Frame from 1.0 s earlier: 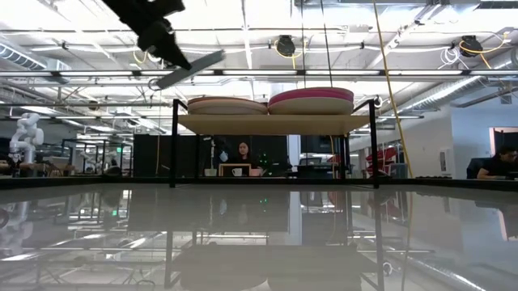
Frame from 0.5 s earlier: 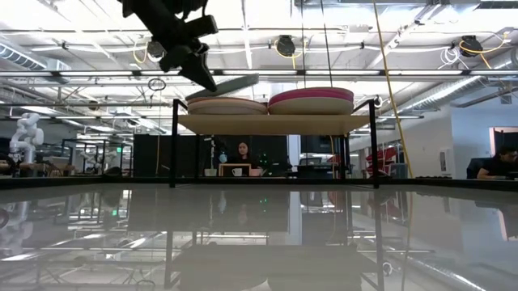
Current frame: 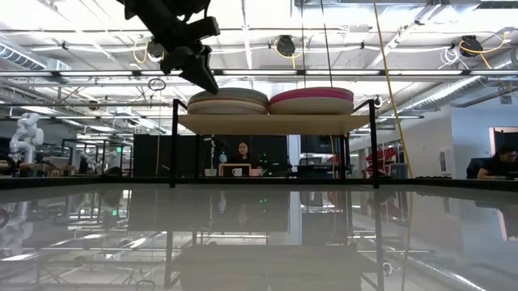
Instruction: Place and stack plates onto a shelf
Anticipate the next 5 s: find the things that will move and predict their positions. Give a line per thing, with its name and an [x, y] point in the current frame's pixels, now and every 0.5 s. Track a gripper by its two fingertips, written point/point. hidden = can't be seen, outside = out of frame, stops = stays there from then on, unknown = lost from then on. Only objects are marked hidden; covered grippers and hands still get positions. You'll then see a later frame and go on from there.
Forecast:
robot's left gripper: [218, 91]/[217, 92] [210, 60]/[207, 62] outside outside [129, 1]/outside [123, 22]/[118, 16] [133, 50]/[128, 44] [132, 56]/[126, 51] [132, 49]/[126, 45] stops
robot's right gripper: outside outside outside outside outside [397, 12]/[390, 22] [387, 65]/[383, 72] [393, 96]/[387, 102] stops

